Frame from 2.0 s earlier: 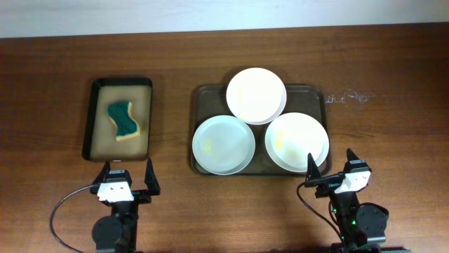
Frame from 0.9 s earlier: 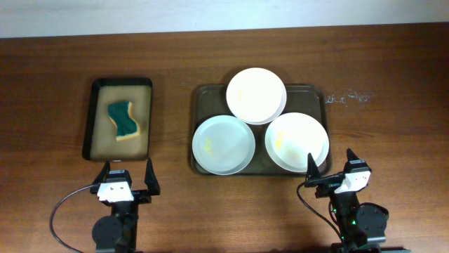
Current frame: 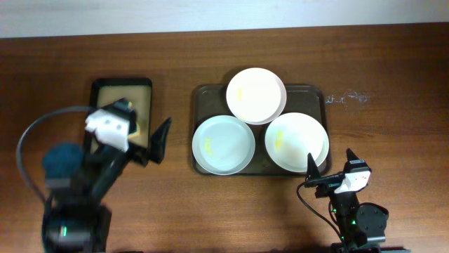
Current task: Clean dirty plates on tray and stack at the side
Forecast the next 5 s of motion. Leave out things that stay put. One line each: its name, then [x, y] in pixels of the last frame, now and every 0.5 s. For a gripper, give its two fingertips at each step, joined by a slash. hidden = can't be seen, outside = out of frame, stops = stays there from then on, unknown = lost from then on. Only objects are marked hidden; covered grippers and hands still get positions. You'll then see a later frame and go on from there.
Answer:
green and yellow sponge: [123, 121] [123, 121] [123, 121] [122, 123] [122, 123] [122, 122] [121, 121] [120, 121] [156, 106] [214, 135] [225, 143]
robot's left gripper: [125, 101]/[167, 118] [96, 90]/[134, 88] [98, 119]/[125, 106] [115, 129]/[136, 122] [111, 121]/[134, 113] [115, 124]/[130, 119] [106, 99]/[106, 99] [110, 100]/[110, 100] [137, 89]/[137, 89] [228, 133]/[228, 133] [209, 133]/[231, 131]

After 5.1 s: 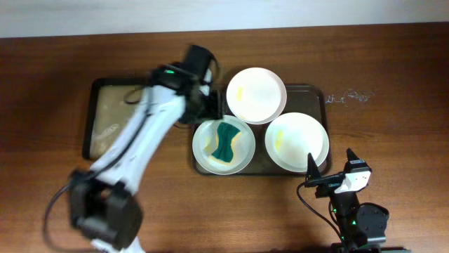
green and yellow sponge: [225, 143] [225, 143] [225, 143] [225, 143] [225, 143] [225, 143] [226, 143] [217, 142] [206, 141] [195, 141] [174, 136]
pale blue plate: [224, 145] [224, 145] [224, 145] [224, 145] [224, 145] [224, 145] [224, 145] [223, 144] [221, 144] [219, 143] [223, 130]
robot's left gripper: [200, 117]/[222, 114] [127, 114]/[165, 101] [127, 115]/[164, 102] [129, 118]/[166, 106] [140, 116]/[164, 108] [208, 134]/[222, 135] [221, 142]/[231, 143] [210, 145]/[210, 145] [210, 129]/[210, 129] [193, 143]/[193, 143] [140, 114]/[140, 114]
robot's right gripper: [311, 154]/[346, 150] [326, 156]/[364, 136] [279, 125]/[297, 125] [245, 136]/[257, 137] [253, 144]/[255, 144] [254, 145]/[255, 145] [254, 145]/[255, 145] [253, 145]/[253, 145] [252, 146]/[252, 146] [250, 144]/[251, 144] [262, 112]/[262, 112]

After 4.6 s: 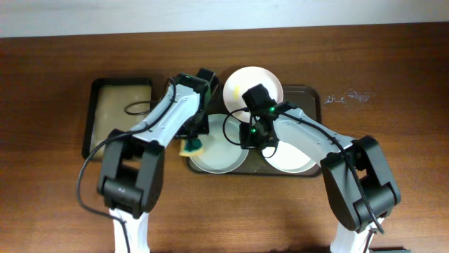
green and yellow sponge: [192, 141] [169, 135] [146, 129] [123, 124] [123, 124] [123, 124] [123, 124] [123, 121] [122, 117] [119, 114] [135, 111]
pale blue plate: [218, 143] [224, 127] [229, 110] [235, 93] [229, 93] [344, 88] [352, 107] [355, 108] stops
pale pink plate: [253, 94] [253, 94] [253, 94] [253, 94] [253, 94] [253, 94] [253, 94] [253, 94] [252, 95] [243, 98] [232, 117]
robot's left gripper: [186, 138]/[186, 138] [129, 116]/[129, 116] [115, 120]/[115, 120] [115, 119]/[115, 119] [115, 120]/[115, 120] [115, 120]/[115, 120] [115, 118]/[115, 118] [115, 117]/[115, 117] [111, 96]/[111, 96] [117, 114]/[117, 114] [115, 106]/[115, 106]
robot's right gripper: [249, 144]/[249, 144] [262, 103]/[262, 103] [252, 82]/[252, 82] [240, 75]/[240, 75] [256, 77]/[256, 77] [375, 99]/[376, 99] [375, 109]/[390, 119] [289, 87]/[305, 90] [266, 97]/[282, 100] [269, 101]/[269, 101] [259, 117]/[259, 117]

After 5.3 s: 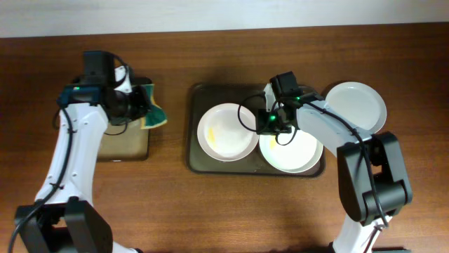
green and yellow sponge: [152, 108] [182, 120] [207, 135] [194, 129] [214, 131] [202, 139] [174, 120] [130, 116] [119, 115] [118, 116] [116, 120]
pale pink plate: [228, 132] [225, 134] [221, 135] [220, 135] [220, 136] [222, 138] [234, 117] [251, 118] [256, 120] stops
robot's left gripper: [146, 108]/[146, 108] [207, 123]/[207, 123] [217, 137]/[217, 137] [190, 122]/[190, 122] [212, 124]/[212, 124] [193, 133]/[193, 133] [168, 106]/[168, 106] [117, 110]/[117, 110] [106, 102]/[106, 102] [108, 118]/[125, 104] [95, 111]/[123, 89]
robot's right gripper: [257, 128]/[257, 128] [253, 132]/[253, 132] [253, 132]/[253, 132] [251, 133]/[251, 133] [251, 133]/[251, 133] [252, 133]/[252, 133] [263, 114]/[264, 114] [256, 79]/[256, 78] [284, 110]/[309, 110] [267, 121]/[297, 126] [271, 120]/[299, 132]

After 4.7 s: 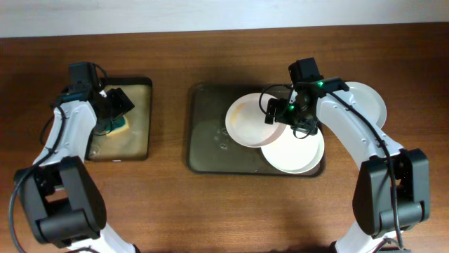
pale pink plate: [256, 120] [256, 120] [253, 115] [248, 107] [242, 96] [297, 93] [358, 96] [358, 102] [357, 107] stops
robot's left gripper: [109, 119]/[129, 104] [96, 114]/[124, 93] [97, 118]/[125, 96] [98, 119]/[126, 97] stops
robot's right gripper: [267, 120]/[297, 128] [274, 127]/[296, 138] [281, 128]/[281, 128] [270, 92]/[270, 92] [246, 84]/[246, 84] [331, 82]/[331, 82] [382, 109]/[389, 115] [316, 123]/[334, 129] [305, 145]/[321, 146] [313, 141]/[327, 143] [313, 148]/[323, 149]

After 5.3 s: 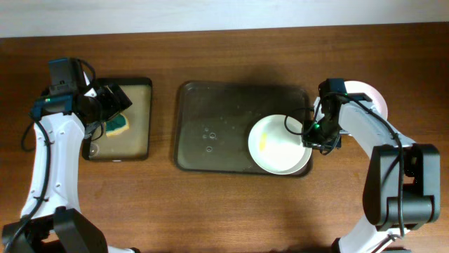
green and yellow sponge: [116, 120] [116, 120] [116, 120] [116, 120] [116, 120] [116, 120] [116, 120] [116, 120] [115, 117] [102, 95] [121, 89]
white plate: [280, 144] [279, 144] [278, 144] [277, 144] [274, 144] [260, 142] [252, 126] [249, 120] [248, 121] [248, 121] [240, 126]
robot's left gripper: [98, 122]/[127, 100] [99, 122]/[127, 100] [99, 122]/[127, 100] [98, 122]/[127, 100] [98, 122]/[127, 100] [98, 122]/[127, 100] [98, 120]/[126, 99] [95, 115]/[123, 97] [113, 118]/[117, 116] [98, 98]/[99, 98] [120, 93]/[120, 93]
robot's right gripper: [304, 145]/[311, 147] [305, 145]/[313, 147] [305, 147]/[311, 148] [303, 146]/[310, 147] [302, 147]/[308, 148] [282, 138]/[288, 139] [280, 125]/[281, 125] [277, 126]/[277, 126] [277, 127]/[277, 127] [277, 127]/[277, 127] [269, 130]/[269, 130]

